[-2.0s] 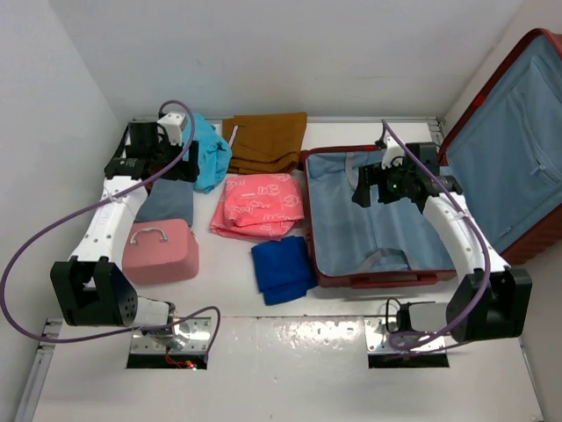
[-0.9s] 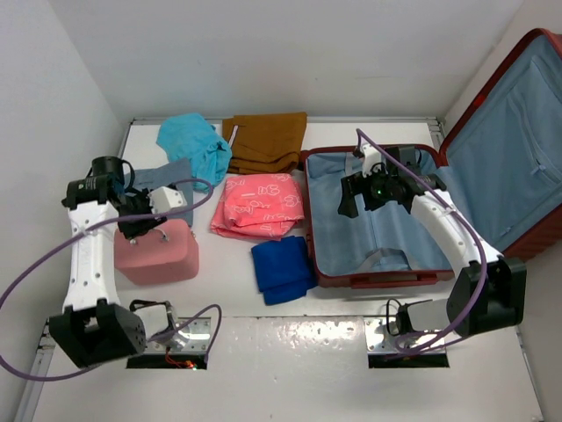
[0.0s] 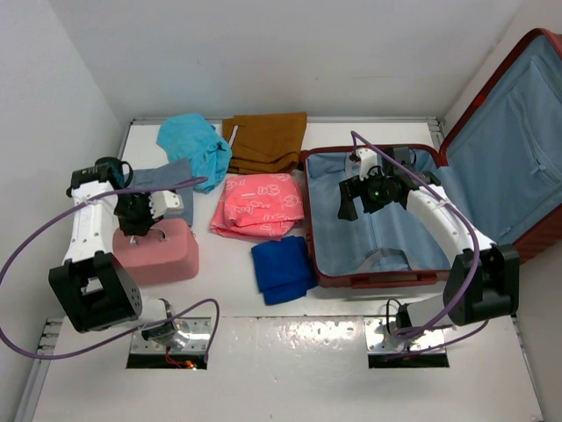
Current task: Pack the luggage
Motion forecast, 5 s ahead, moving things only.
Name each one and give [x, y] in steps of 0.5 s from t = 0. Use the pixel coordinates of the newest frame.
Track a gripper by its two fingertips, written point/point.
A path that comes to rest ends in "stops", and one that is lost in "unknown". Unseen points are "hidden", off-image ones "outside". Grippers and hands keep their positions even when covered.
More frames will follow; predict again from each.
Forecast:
pink vanity case: [155, 251] [157, 246] [169, 218] [195, 196] [240, 186] [253, 187] [264, 193] [349, 195] [402, 216] [422, 218] [426, 222]
robot's left gripper: [145, 231]/[146, 234] [146, 227]/[146, 229] [151, 197]/[152, 198] [179, 158]/[179, 159] [228, 153]/[228, 154] [242, 152]/[242, 153] [245, 137]/[249, 161] [212, 97]/[242, 130] [211, 114]/[241, 142] [210, 120]/[239, 147] [211, 119]/[240, 146]
robot's right gripper: [340, 215]/[362, 205] [340, 215]/[362, 205] [334, 207]/[354, 196] [318, 169]/[332, 152] [250, 158]/[259, 141] [245, 168]/[250, 159] [260, 173]/[261, 172] [348, 174]/[349, 173] [400, 194]/[401, 194] [424, 197]/[425, 198] [427, 202]/[429, 202]

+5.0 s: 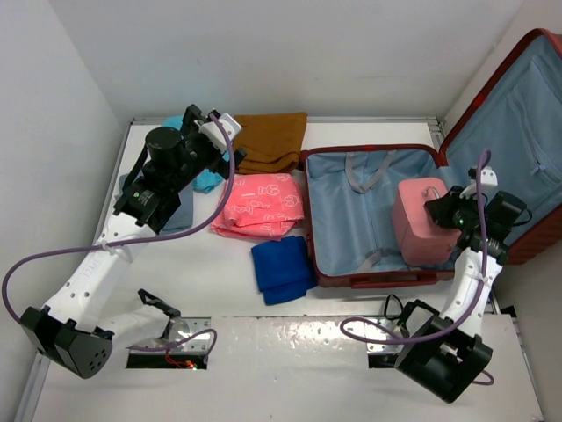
coral patterned garment: [258, 207] [258, 207] [258, 207] [258, 207] [258, 207] [259, 207] [261, 206] [267, 192] [292, 144] [326, 165] [345, 171]
robot's left gripper: [211, 119]/[240, 146] [212, 119]/[241, 146] [215, 121]/[243, 148] [232, 144]/[252, 164] [205, 193]/[231, 194] [214, 206]/[237, 201] [226, 207]/[243, 201] [228, 191]/[228, 191] [256, 128]/[257, 128] [323, 148]/[323, 149] [343, 147]/[344, 148]
robot's right gripper: [428, 201]/[429, 202] [424, 210]/[434, 210] [426, 198]/[446, 199] [396, 186]/[413, 184] [374, 194]/[391, 191] [370, 197]/[387, 193] [370, 197]/[388, 192] [371, 197]/[390, 193] [423, 173]/[447, 179] [454, 167]/[483, 183] [455, 163]/[481, 182]

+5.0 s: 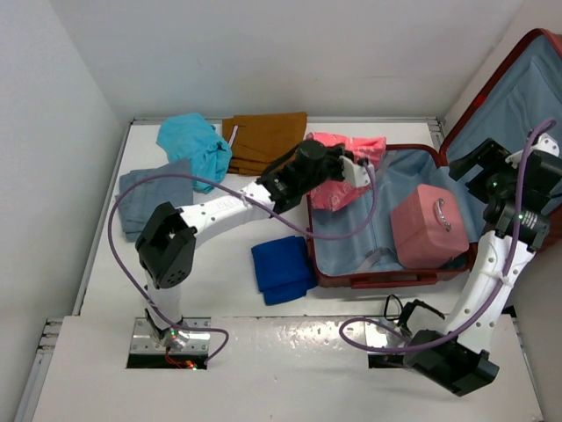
coral patterned garment: [344, 169] [350, 204] [359, 221] [361, 231] stops
grey-blue folded garment: [155, 200] [155, 200] [155, 200] [155, 200] [155, 200] [155, 200] [155, 200] [155, 200] [156, 201] [193, 193] [287, 174]
robot's left gripper: [343, 148]/[344, 148] [357, 221]/[357, 221] [370, 242]/[369, 253] [331, 160]/[345, 193] [252, 148]/[277, 162] [189, 156]/[219, 156] [172, 194]/[200, 193] [171, 203]/[196, 203] [181, 196]/[182, 196] [196, 141]/[196, 141] [305, 134]/[305, 134]
robot's right gripper: [455, 163]/[481, 182] [451, 141]/[472, 161] [444, 136]/[461, 151] [385, 160]/[387, 161] [328, 233]/[335, 232] [334, 249]/[346, 246] [328, 205]/[350, 201] [330, 200]/[352, 197] [332, 198]/[354, 196] [356, 187]/[378, 189] [430, 165]/[447, 184]

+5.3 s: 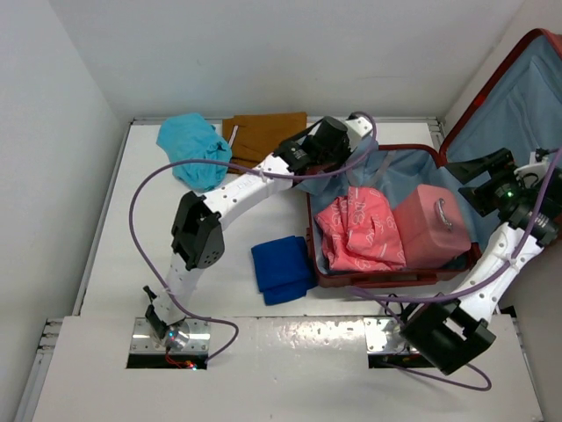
grey-blue folded garment: [338, 164] [345, 180] [362, 197] stops
turquoise garment: [195, 150] [195, 150] [195, 150] [195, 150] [195, 150] [195, 150] [195, 152] [194, 155] [239, 151] [348, 127] [383, 158]
robot's left gripper: [339, 159]/[339, 159] [364, 201]/[364, 201] [355, 211]/[354, 229] [313, 105]/[335, 132] [199, 135]/[227, 134] [183, 126]/[208, 115] [181, 158]/[204, 149] [186, 161]/[194, 158] [206, 145]/[207, 145] [352, 93]/[353, 94] [389, 165]/[390, 166]
robot's right gripper: [449, 165]/[460, 187] [453, 166]/[461, 186] [452, 167]/[460, 185] [417, 168]/[431, 180] [392, 171]/[412, 179] [382, 176]/[403, 183] [381, 178]/[402, 187] [382, 172]/[403, 181] [387, 172]/[408, 180] [451, 164]/[474, 182] [459, 167]/[483, 187]

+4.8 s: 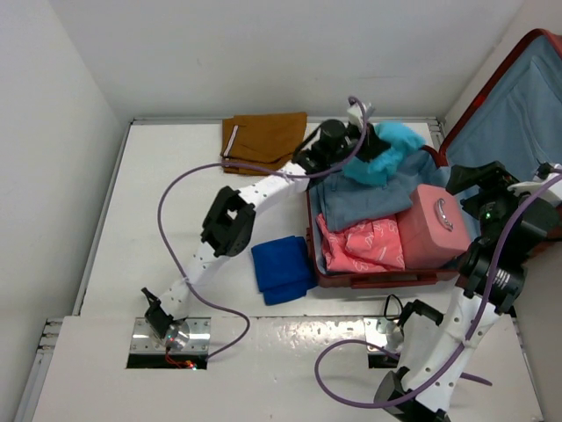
turquoise garment: [381, 153] [387, 168] [385, 177] [385, 171] stops
royal blue cloth: [284, 269] [284, 269] [284, 269] [284, 269] [284, 269] [286, 268] [289, 226] [298, 160] [331, 160] [336, 189] [334, 191]
robot's left gripper: [387, 142]/[388, 143] [394, 184]/[398, 191] [370, 172]/[384, 198] [254, 156]/[268, 188] [270, 243]/[259, 273] [282, 257]/[270, 279] [274, 259]/[274, 259] [287, 149]/[287, 149] [336, 142]/[336, 142] [328, 176]/[335, 203] [255, 95]/[283, 111]
robot's right gripper: [459, 166]/[483, 184] [450, 172]/[473, 190] [440, 168]/[459, 183] [406, 176]/[426, 184] [390, 183]/[411, 189] [392, 187]/[414, 192] [393, 185]/[416, 189] [393, 181]/[416, 186] [396, 180]/[419, 185] [384, 173]/[403, 180] [344, 177]/[356, 179]

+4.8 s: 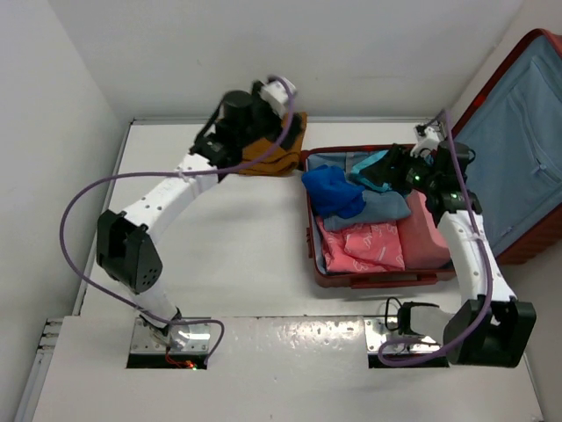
brown folded garment: [263, 143] [263, 143] [263, 143] [263, 143] [263, 143] [263, 142] [263, 142] [263, 142] [259, 149] [259, 164] [259, 179]
robot's left gripper: [277, 106]/[302, 127] [249, 118]/[276, 128] [271, 132]/[297, 144] [267, 156]/[290, 169] [273, 148]/[295, 162] [277, 153]/[297, 168] [275, 162]/[294, 180] [287, 146]/[303, 164] [283, 166]/[284, 167] [267, 159]/[268, 160] [270, 180]/[271, 182]
robot's right gripper: [360, 171]/[376, 174] [321, 184]/[325, 184] [323, 194]/[326, 194] [339, 183]/[354, 186] [338, 182]/[355, 185] [341, 184]/[358, 188] [342, 184]/[359, 188] [342, 184]/[359, 189] [339, 174]/[354, 182] [302, 163]/[315, 182] [282, 161]/[294, 187]

